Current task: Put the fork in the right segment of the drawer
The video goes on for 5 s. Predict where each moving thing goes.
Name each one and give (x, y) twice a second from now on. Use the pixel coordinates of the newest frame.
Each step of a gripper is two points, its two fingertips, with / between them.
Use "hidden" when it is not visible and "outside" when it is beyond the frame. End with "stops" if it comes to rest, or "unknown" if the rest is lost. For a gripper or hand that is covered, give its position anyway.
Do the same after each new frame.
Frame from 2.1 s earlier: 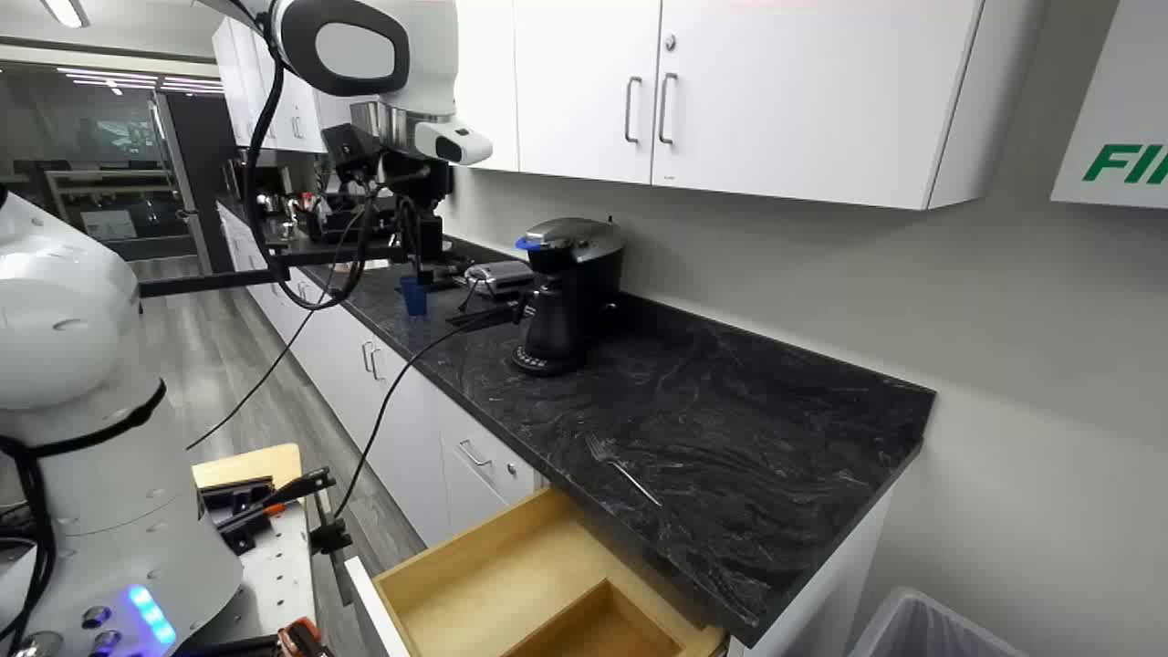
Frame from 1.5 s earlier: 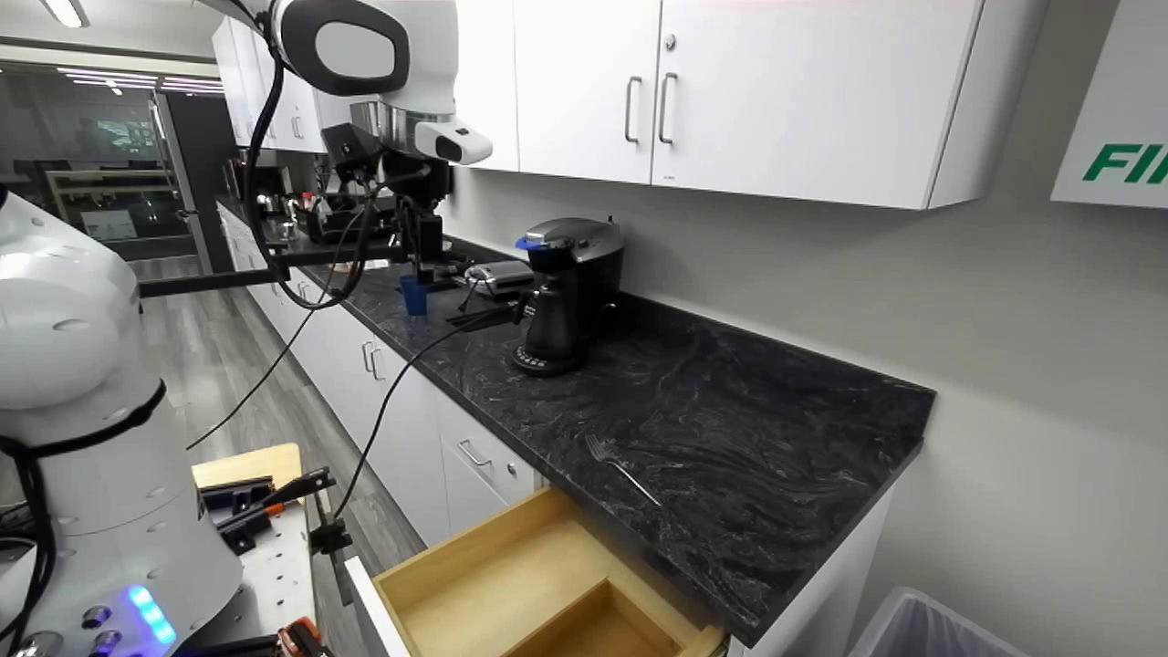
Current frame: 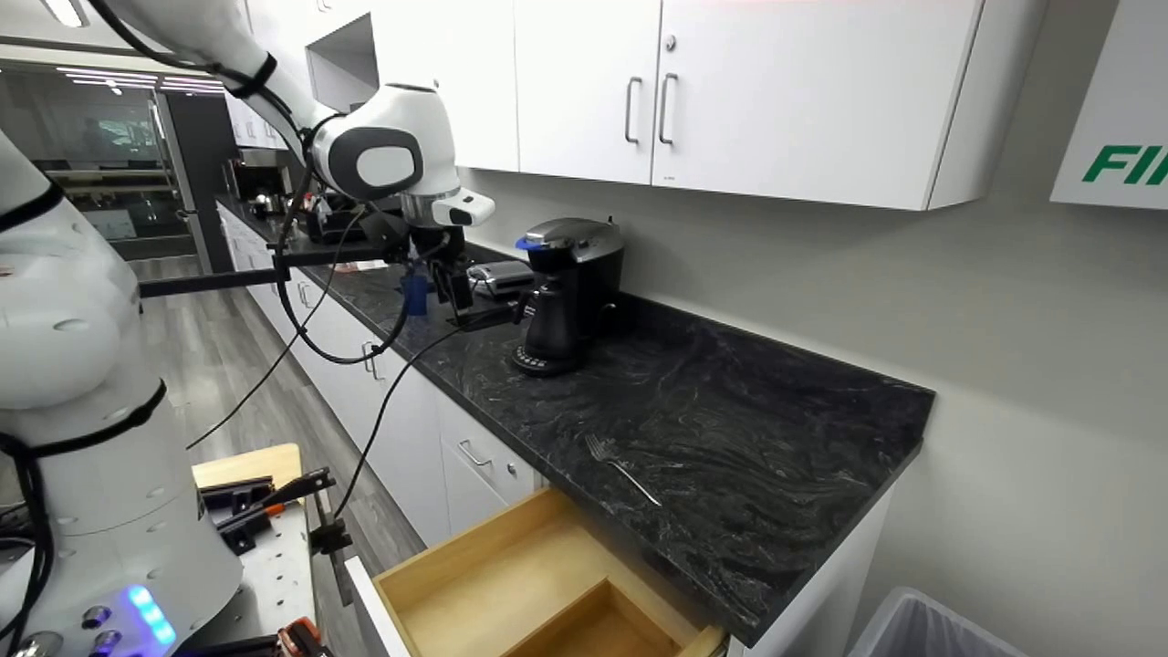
gripper: (465, 323)/(448, 302) (495, 343)/(483, 321) (492, 341)/(481, 319) (495, 342)/(482, 321) (546, 338)/(537, 317) (592, 363)/(592, 339) (624, 388)/(633, 362) (623, 420)/(648, 395) (602, 433)/(631, 409) (612, 438)/(639, 413) (619, 475)/(650, 448)

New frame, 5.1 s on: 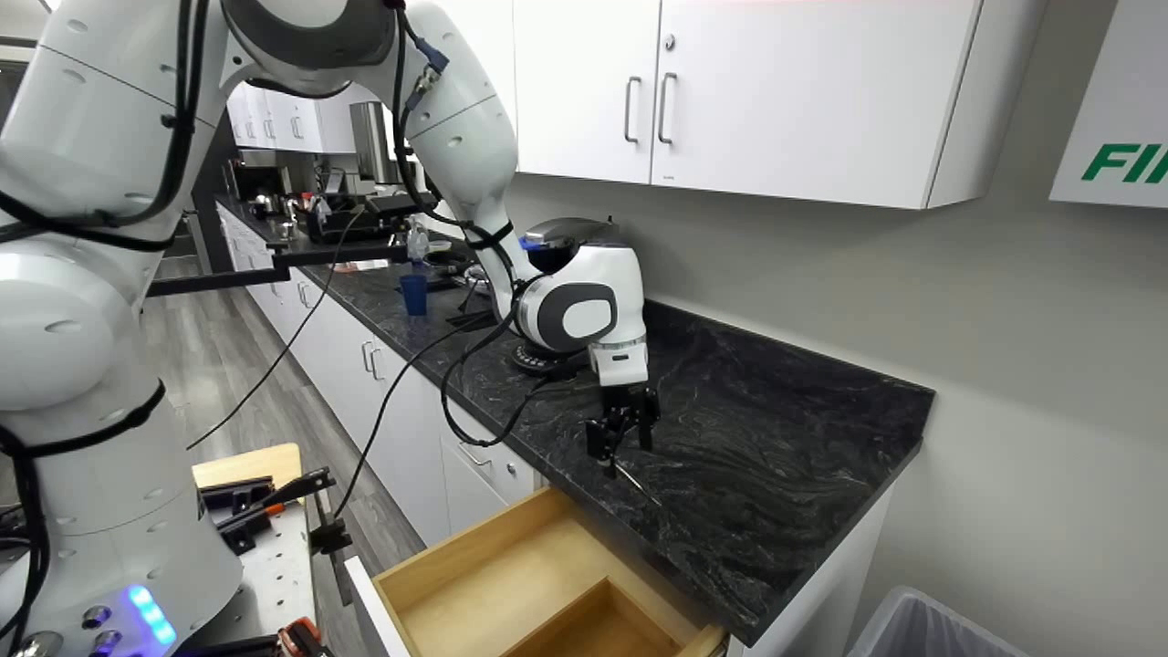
gripper: (613, 476)/(646, 450) (593, 473)/(628, 449) (606, 485)/(640, 458) (614, 493)/(644, 469) (631, 487)/(645, 475) (642, 480)/(642, 479) (654, 466)/(656, 465) (668, 454)/(670, 452) (655, 460)/(666, 450) (628, 469)/(655, 448) (610, 475)/(641, 453)

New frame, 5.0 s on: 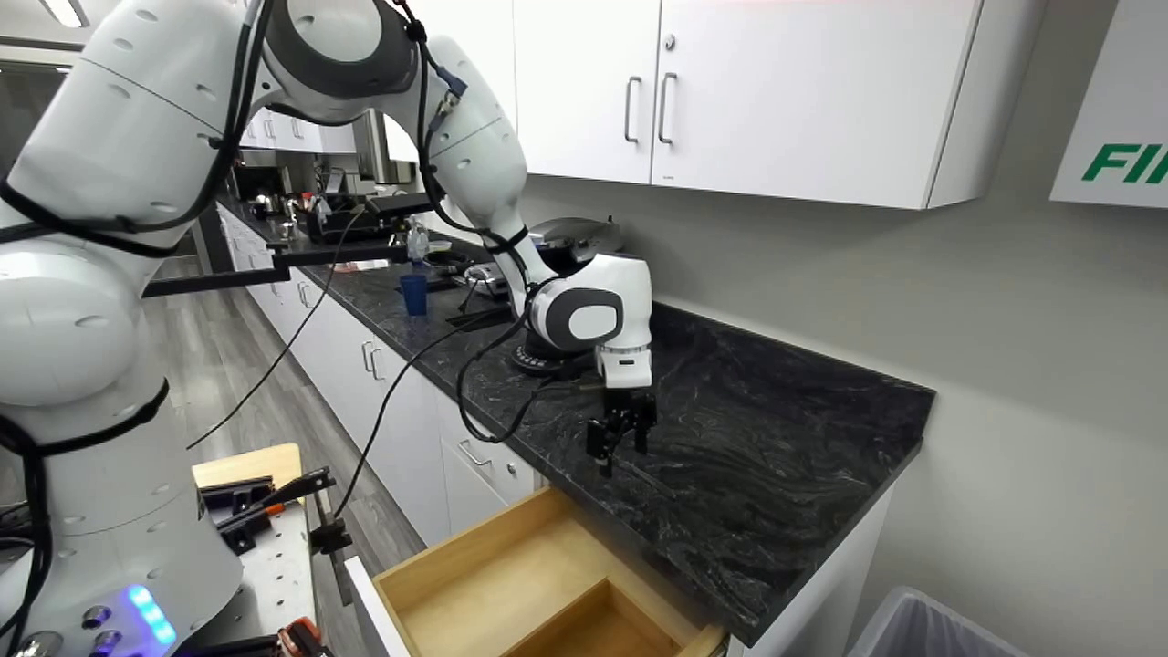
gripper: (610, 475)/(641, 453) (598, 471)/(628, 449) (604, 473)/(628, 456) (615, 470)/(623, 464) (619, 467)/(620, 466) (616, 469)/(623, 464) (607, 474)/(629, 458) (607, 475)/(628, 460) (615, 471)/(620, 467) (618, 469)/(619, 468) (633, 453)/(634, 452)

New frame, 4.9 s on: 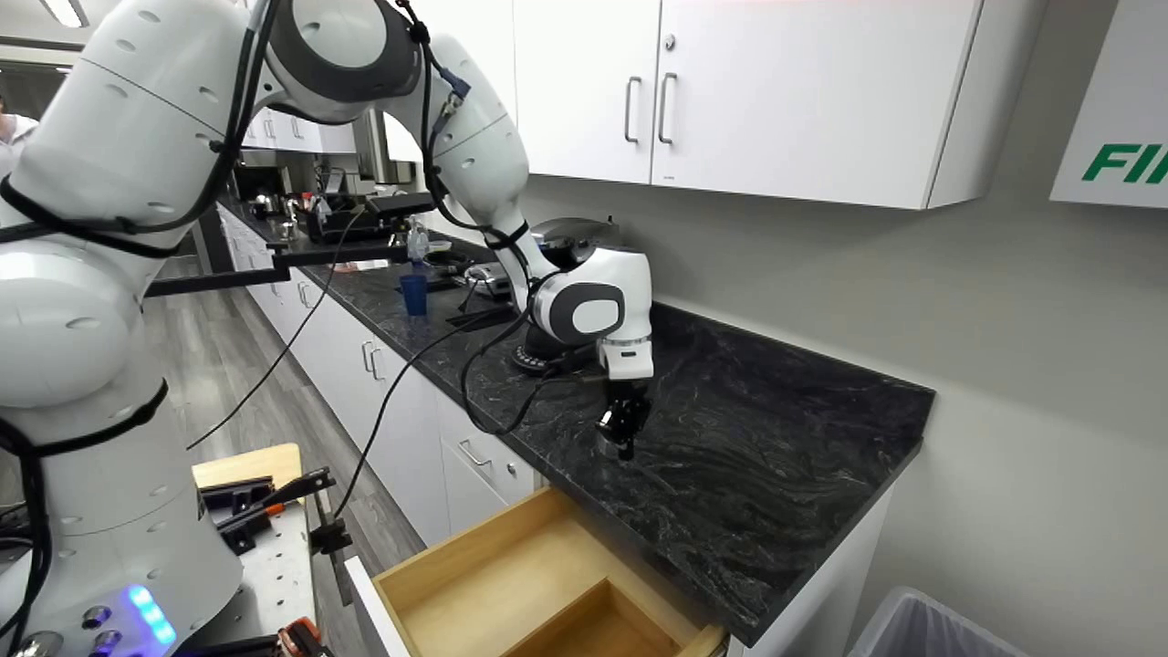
metal fork: (635, 462) (659, 462) (671, 478) (682, 486) (697, 487) (716, 488) (733, 491) (744, 499) (713, 525) (665, 531) (633, 533)
gripper: (627, 459)/(628, 458) (649, 454)/(650, 453) (668, 474)/(669, 473) (674, 483)/(675, 483) (695, 479)/(696, 478) (705, 483)/(707, 482) (735, 483)/(736, 482) (748, 495)/(749, 495) (721, 518)/(722, 517) (656, 539)/(658, 539) (630, 510)/(631, 509)

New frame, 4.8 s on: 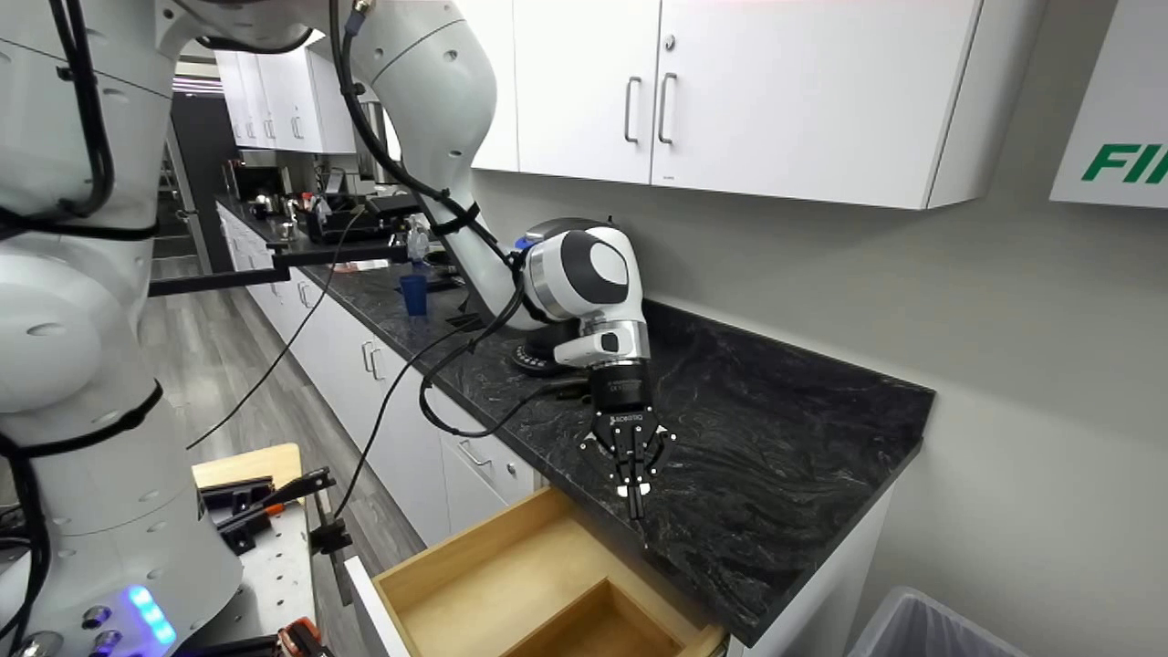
metal fork: (639, 524) (623, 547) (608, 569) (609, 583) (623, 592) (633, 608) (613, 610) (610, 607) (610, 645) (593, 653) (593, 653)
gripper: (637, 518)/(640, 518) (624, 513)/(625, 513) (616, 555)/(618, 555) (619, 563)/(621, 563) (637, 566)/(639, 566) (654, 582)/(656, 582) (630, 582)/(632, 583) (626, 577)/(628, 577) (622, 578)/(625, 578) (604, 573)/(639, 577) (586, 564)/(651, 570)

